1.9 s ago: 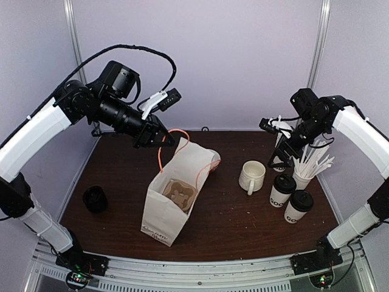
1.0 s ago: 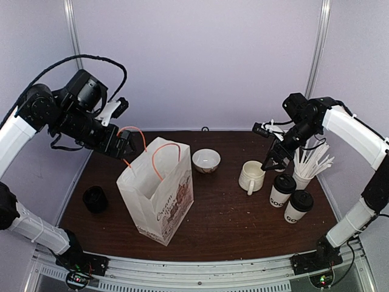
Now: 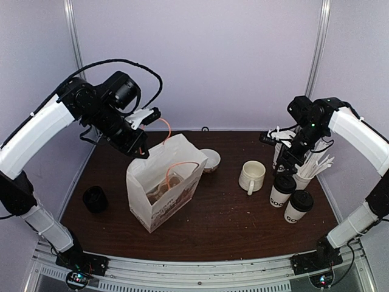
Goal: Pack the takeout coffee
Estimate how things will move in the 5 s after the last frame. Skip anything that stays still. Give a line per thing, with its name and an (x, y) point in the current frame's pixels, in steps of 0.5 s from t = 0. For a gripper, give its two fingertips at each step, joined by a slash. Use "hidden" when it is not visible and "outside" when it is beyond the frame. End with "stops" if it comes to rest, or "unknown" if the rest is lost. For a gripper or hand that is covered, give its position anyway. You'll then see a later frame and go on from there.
white paper bag with orange handles: (166, 182) (183, 194) (190, 197) (190, 195) (190, 195) (190, 195) (190, 194) (185, 184) (182, 169) (183, 173) (183, 178)
brown cardboard cup carrier: (167, 192) hidden hidden hidden hidden hidden hidden hidden (178, 175) hidden (178, 189)
white coffee cup with black lid: (282, 190) (282, 190) (282, 190) (282, 190) (282, 191) (282, 192) (277, 185) (260, 165) (245, 133) (222, 139) (203, 163)
robot's left gripper: (147, 156)/(147, 156) (165, 162)/(165, 163) (174, 166)/(174, 166) (178, 158)/(179, 160) (177, 157)/(179, 159) (176, 156)/(178, 159) (173, 153)/(176, 158) (171, 147)/(171, 147) (164, 136)/(164, 136) (168, 142)/(168, 142) (171, 143)/(172, 143)
robot's right gripper: (274, 176)/(278, 163) (287, 187)/(291, 170) (283, 187)/(289, 171) (283, 188)/(288, 172) (282, 190)/(287, 176) (283, 190)/(288, 177) (281, 186)/(285, 173) (265, 160)/(269, 146) (258, 134)/(261, 119) (237, 136)/(237, 116) (215, 165)/(212, 140)

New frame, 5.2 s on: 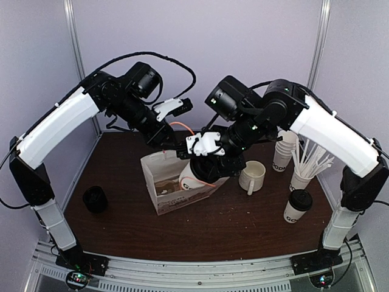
white paper bag with orange handles: (183, 179) (193, 196) (193, 191) (193, 196) (192, 194) (192, 190) (192, 189) (192, 188) (192, 187) (189, 184) (183, 183)
brown cardboard cup carrier: (178, 189) (183, 193) (181, 192) (182, 194) (183, 194) (184, 194) stops
white coffee cup with black lid: (197, 173) (202, 193) hidden hidden hidden hidden hidden hidden hidden hidden (199, 188)
robot's left gripper: (173, 142)/(177, 148) (164, 129)/(173, 148) (148, 125)/(164, 138) (147, 135)/(163, 143) (163, 148)/(175, 153) (166, 154)/(177, 159) (166, 155)/(177, 160) (166, 156)/(176, 161) (166, 156)/(176, 161) (164, 157)/(175, 163) (150, 155)/(162, 161)
robot's right gripper: (210, 177)/(205, 153) (216, 203)/(206, 180) (214, 196)/(203, 174) (218, 202)/(207, 182) (214, 193)/(206, 172) (211, 192)/(204, 171) (207, 194)/(201, 174) (205, 192)/(199, 171) (205, 195)/(199, 174) (202, 194)/(196, 174) (198, 190)/(194, 171)

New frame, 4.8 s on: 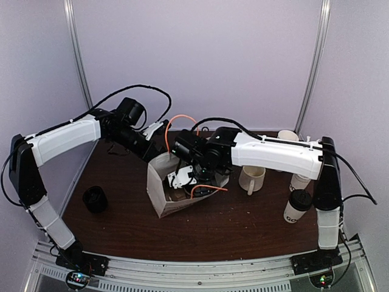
white paper bag with orange handles: (185, 182) (180, 184) (179, 189) (178, 190) (178, 190) (189, 200) (197, 206) (201, 208) (205, 209) (206, 207) (205, 203)
brown cardboard cup carrier: (185, 192) hidden hidden hidden hidden hidden hidden hidden (209, 221) hidden hidden
white coffee cup with black lid: (199, 188) hidden hidden hidden hidden hidden hidden hidden (219, 212) (217, 210) (215, 208)
robot's left gripper: (160, 157)/(171, 164) (141, 150)/(154, 156) (141, 152)/(153, 158) (140, 151)/(152, 157) (136, 147)/(149, 154) (135, 146)/(146, 151) (148, 149)/(155, 158) (157, 167)/(169, 173) (169, 165)/(180, 169) (168, 168)/(180, 174) (185, 170)/(188, 171)
robot's right gripper: (199, 191)/(195, 172) (197, 192)/(193, 174) (200, 198)/(195, 181) (199, 200)/(194, 183) (199, 201)/(193, 181) (200, 204)/(193, 179) (204, 195)/(196, 167) (210, 194)/(202, 166) (220, 191)/(212, 164) (217, 183)/(208, 159) (235, 155)/(229, 131)

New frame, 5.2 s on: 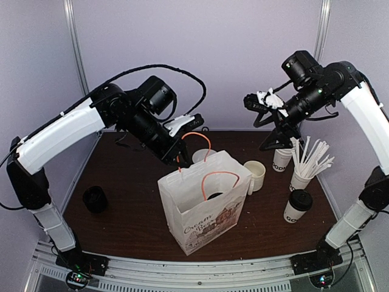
white paper bag with orange handles: (204, 201) (190, 186) (187, 182) stops
white coffee cup with black lid: (297, 206) (297, 206) (297, 206) (297, 206) (297, 206) (296, 207) (264, 213) (212, 231) (191, 234) (186, 233) (183, 232)
robot's left gripper: (189, 165)/(189, 165) (181, 145)/(181, 145) (185, 140)/(185, 140) (181, 133)/(186, 137) (163, 113)/(174, 122) (158, 114)/(170, 125) (142, 112)/(157, 122) (118, 111)/(135, 119) (117, 121)/(133, 131) (128, 132)/(139, 147) (167, 197)/(163, 228)
robot's right gripper: (259, 150)/(255, 127) (296, 193)/(293, 171) (308, 208)/(304, 186) (303, 205)/(300, 185) (302, 207)/(299, 189) (301, 206)/(298, 189) (273, 210)/(264, 190) (216, 237)/(200, 218) (196, 237)/(182, 218) (205, 234)/(186, 206) (254, 213)/(237, 185)

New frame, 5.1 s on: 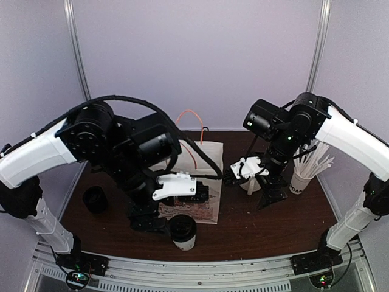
white paper bag with orange handles: (185, 181) (185, 181) (185, 181) (185, 181) (185, 181) (185, 181) (185, 181) (185, 181) (188, 178) (198, 173) (213, 179)
brown cardboard cup carrier: hidden hidden hidden hidden hidden hidden hidden hidden hidden (199, 185) (213, 185)
white coffee cup with black lid: hidden hidden hidden hidden hidden hidden hidden hidden hidden (216, 186) (229, 187)
white coffee cup with black lid: (183, 232) (185, 232) (185, 232) (185, 232) (185, 232) (187, 233) (188, 231) (178, 195) (145, 132) (145, 101) (176, 132)
robot's left gripper: (172, 204)/(168, 235) (184, 214)/(182, 245) (180, 213)/(180, 241) (183, 212)/(182, 241) (184, 213)/(182, 239) (185, 215)/(183, 238) (188, 214)/(184, 238) (162, 164)/(156, 197) (98, 100)/(101, 130) (125, 85)/(137, 113) (159, 112)/(166, 141)
robot's right gripper: (258, 210)/(243, 181) (272, 206)/(263, 181) (269, 206)/(261, 182) (268, 207)/(261, 183) (268, 209)/(260, 185) (266, 209)/(258, 186) (259, 151)/(250, 127) (210, 141)/(212, 126) (196, 127)/(196, 126) (211, 122)/(211, 122) (216, 146)/(216, 146)

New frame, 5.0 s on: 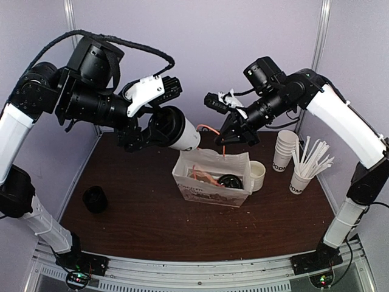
white paper bag with orange handles: (213, 178) (210, 193) (210, 197) (209, 196) (206, 200) (205, 206) (203, 207) (205, 203) (205, 200) (204, 200) (203, 203)
brown cardboard cup carrier: (213, 184) (212, 192) (212, 195) (212, 195) (211, 196) (210, 200) stops
white coffee cup with black lid: (229, 186) (229, 197) (230, 199) (230, 199) (229, 201) (228, 204) (228, 205) (229, 203) (230, 202) (228, 203) (227, 205)
white coffee cup with black lid: (175, 130) (181, 164) (188, 185) (193, 191) hidden hidden hidden hidden hidden hidden hidden
robot's left gripper: (159, 111)/(166, 139) (166, 142)/(168, 176) (174, 162)/(173, 199) (193, 175)/(187, 207) (197, 181)/(190, 210) (200, 185)/(192, 211) (198, 186)/(191, 209) (204, 183)/(197, 207) (205, 182)/(198, 205) (201, 186)/(194, 208) (199, 182)/(193, 204)
robot's right gripper: (216, 143)/(216, 143) (225, 169)/(225, 169) (225, 174)/(224, 174) (221, 160)/(221, 160) (219, 170)/(219, 170) (217, 179)/(217, 179) (215, 180)/(215, 180) (214, 181)/(214, 181) (215, 181)/(215, 181) (217, 180)/(217, 180) (211, 174)/(211, 174)

